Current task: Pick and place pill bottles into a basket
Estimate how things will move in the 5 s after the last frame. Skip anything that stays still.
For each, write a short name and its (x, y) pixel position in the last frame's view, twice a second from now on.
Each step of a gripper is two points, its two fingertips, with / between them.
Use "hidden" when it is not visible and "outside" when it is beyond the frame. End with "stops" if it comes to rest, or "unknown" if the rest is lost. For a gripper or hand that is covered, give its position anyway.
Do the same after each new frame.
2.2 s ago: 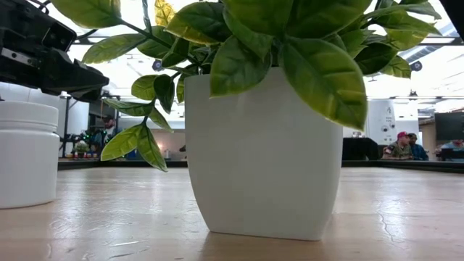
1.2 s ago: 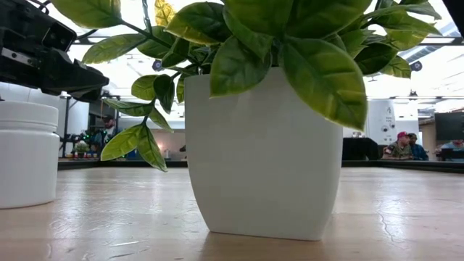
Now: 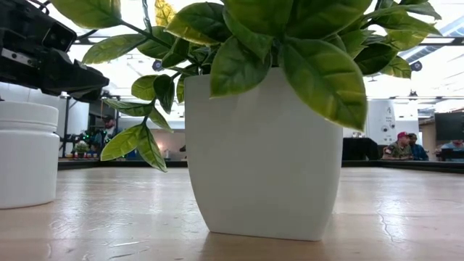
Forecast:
left gripper: (109, 79)/(98, 97) (109, 79)/(98, 97) (109, 79)/(98, 97) (109, 79)/(98, 97) (113, 58)/(100, 85) (118, 34)/(102, 73) (136, 23)/(118, 48) (153, 17)/(141, 31) (167, 10)/(154, 25) (181, 4)/(164, 16) outside

